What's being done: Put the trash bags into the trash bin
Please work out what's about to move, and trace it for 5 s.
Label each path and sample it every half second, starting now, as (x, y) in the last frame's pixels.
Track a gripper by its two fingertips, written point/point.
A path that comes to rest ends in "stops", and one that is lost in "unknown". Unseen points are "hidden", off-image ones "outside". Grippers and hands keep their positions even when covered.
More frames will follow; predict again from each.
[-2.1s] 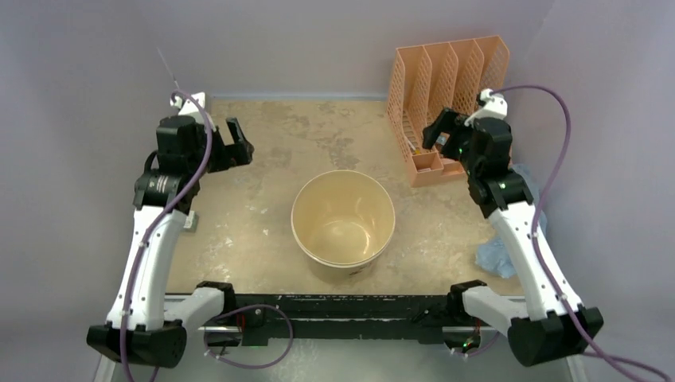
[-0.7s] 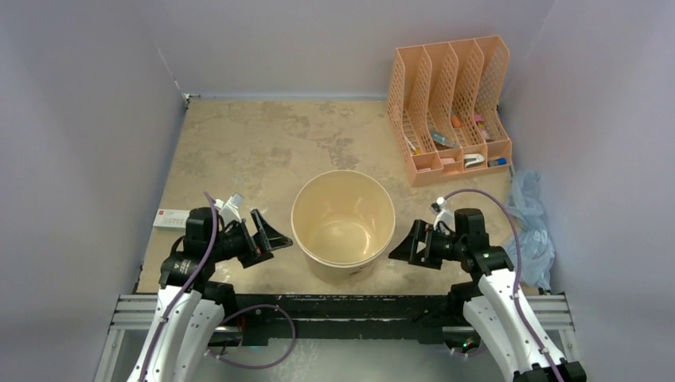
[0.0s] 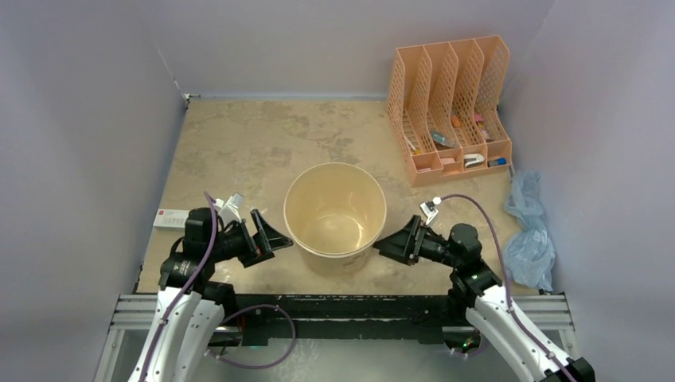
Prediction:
beige trash bin: (334, 216) (321, 208) (324, 201) (306, 168) (292, 144) stops
robot's left gripper: (274, 253)/(291, 241) (276, 250)/(292, 241) (287, 239)/(299, 231) (279, 231)/(295, 223) (271, 225)/(291, 221) (273, 220)/(292, 220) (276, 221)/(294, 220) stops
robot's right gripper: (374, 244)/(379, 251) (368, 231)/(375, 236) (343, 259)/(352, 259) (315, 198)/(331, 205) (331, 174)/(358, 181) (449, 180)/(467, 206) (495, 211)/(498, 240) (529, 218)/(524, 249) (526, 204)/(526, 232) (520, 189)/(524, 214) (524, 192)/(528, 216)

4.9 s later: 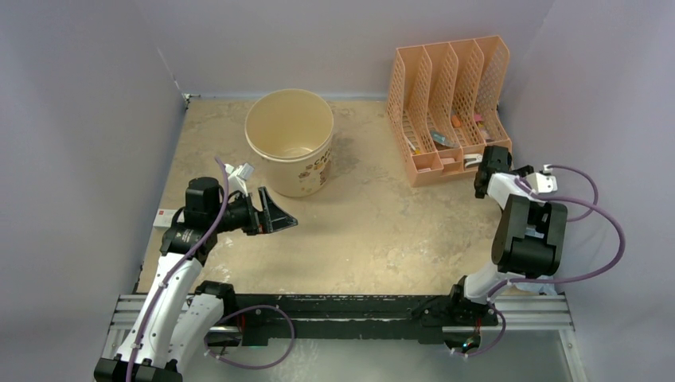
beige trash bin: (291, 141) (291, 141) (291, 141) (291, 141) (291, 141) (288, 138) (285, 133) (281, 128) (280, 121) stops
blue plastic trash bag: (528, 233) (530, 236) (528, 206) (438, 189) (356, 232) (337, 251) (337, 259) (338, 264) (339, 260) (336, 260) (336, 266)
robot's left gripper: (279, 222)/(296, 221) (279, 222)/(296, 220) (279, 222)/(296, 221) (283, 220)/(299, 219) (278, 210)/(297, 206) (274, 210)/(294, 204) (271, 225)/(289, 216) (267, 227)/(286, 216) (289, 226)/(303, 221) (316, 244)/(330, 244) (335, 255)/(341, 258)
robot's right gripper: (523, 191)/(527, 215) (520, 201)/(521, 214) (520, 183)/(520, 183) (448, 187)/(448, 187) (367, 236)/(367, 236) (328, 228)/(342, 223) (292, 188)/(307, 188) (285, 145)/(306, 151) (326, 143)/(351, 149) (381, 217)/(400, 229) (367, 201)/(367, 201)

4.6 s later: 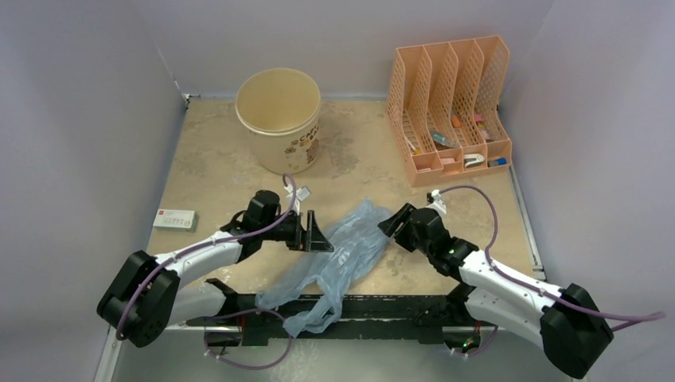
blue plastic trash bag: (335, 261) (336, 268) (337, 276) (337, 283) (335, 287) (331, 289) (333, 291) (332, 294) (327, 298) (338, 284) (351, 262)
robot's left gripper: (321, 247)/(333, 248) (337, 257)/(344, 261) (298, 243)/(322, 244) (298, 227)/(316, 223) (305, 232)/(318, 230) (312, 235)/(317, 235) (311, 239)/(312, 239) (310, 241)/(311, 241) (314, 243)/(315, 243) (307, 235)/(308, 235) (296, 238)/(297, 238)
robot's right gripper: (380, 225)/(392, 233) (357, 192)/(357, 192) (347, 205)/(347, 205) (347, 219)/(347, 219) (345, 222)/(345, 222) (339, 222)/(339, 222) (352, 210)/(363, 209) (348, 234)/(355, 234) (334, 240)/(337, 239) (351, 215)/(351, 215) (378, 201)/(378, 201)

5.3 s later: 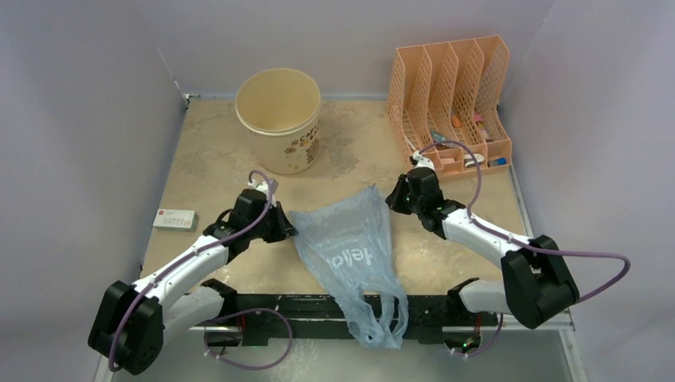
blue plastic trash bag: (352, 256) (353, 261) (355, 255) (360, 236) (358, 236) (353, 234) (349, 235) (336, 235) (338, 227) (339, 222) (340, 219)
robot's left gripper: (295, 231)/(296, 231) (301, 235)/(302, 235) (299, 235)/(300, 235) (284, 219)/(290, 217) (301, 249)/(309, 247) (305, 253)/(313, 250) (305, 257)/(314, 254) (309, 251)/(317, 247) (311, 248)/(312, 248) (309, 239)/(309, 239) (298, 237)/(309, 234)
robot's right gripper: (387, 199)/(389, 199) (366, 197)/(377, 198) (371, 198)/(371, 198) (380, 172)/(387, 174) (356, 204)/(373, 201) (334, 233)/(347, 227) (338, 231)/(339, 231) (320, 222)/(320, 222) (340, 208)/(340, 208) (354, 200)/(366, 200) (353, 242)/(365, 240)

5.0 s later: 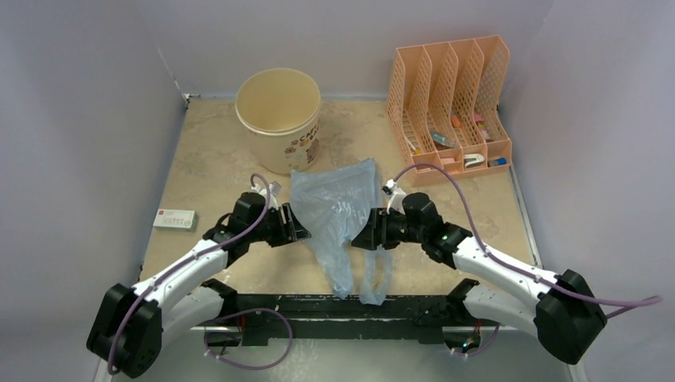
blue plastic trash bag: (340, 218) (338, 228) (337, 228) (339, 220) (346, 209) stops
robot's left gripper: (298, 237)/(309, 234) (297, 247)/(308, 244) (293, 245)/(309, 240) (292, 246)/(309, 242) (316, 252)/(323, 258) (329, 250)/(336, 254) (339, 248)/(340, 248) (338, 255)/(338, 255) (337, 258)/(337, 258) (329, 247)/(329, 250) (320, 238)/(323, 240)
robot's right gripper: (352, 243)/(364, 241) (347, 245)/(363, 242) (330, 270)/(343, 266) (328, 234)/(328, 234) (335, 209)/(335, 209) (328, 210)/(328, 210) (338, 190)/(338, 190) (346, 226)/(354, 221) (330, 230)/(332, 229) (335, 210)/(335, 210) (341, 207)/(347, 207)

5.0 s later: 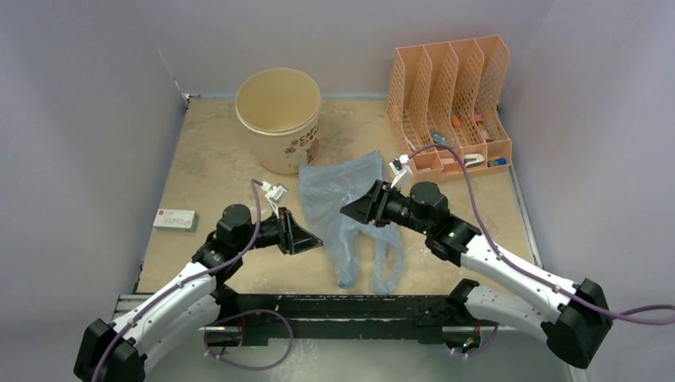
robot's left gripper: (319, 238)/(322, 240) (308, 238)/(316, 240) (303, 237)/(315, 241) (318, 230)/(329, 243) (324, 218)/(329, 223) (325, 236)/(326, 237) (323, 242)/(333, 253) (322, 225)/(333, 238) (333, 217)/(334, 219) (338, 226)/(338, 227) (333, 232)/(333, 233)
robot's right gripper: (342, 209)/(350, 209) (336, 260)/(351, 257) (334, 206)/(334, 206) (323, 192)/(323, 192) (320, 189)/(320, 189) (325, 180)/(325, 180) (334, 183)/(334, 183) (338, 176)/(338, 176) (333, 179)/(333, 179) (318, 187)/(326, 187) (326, 219)/(326, 219)

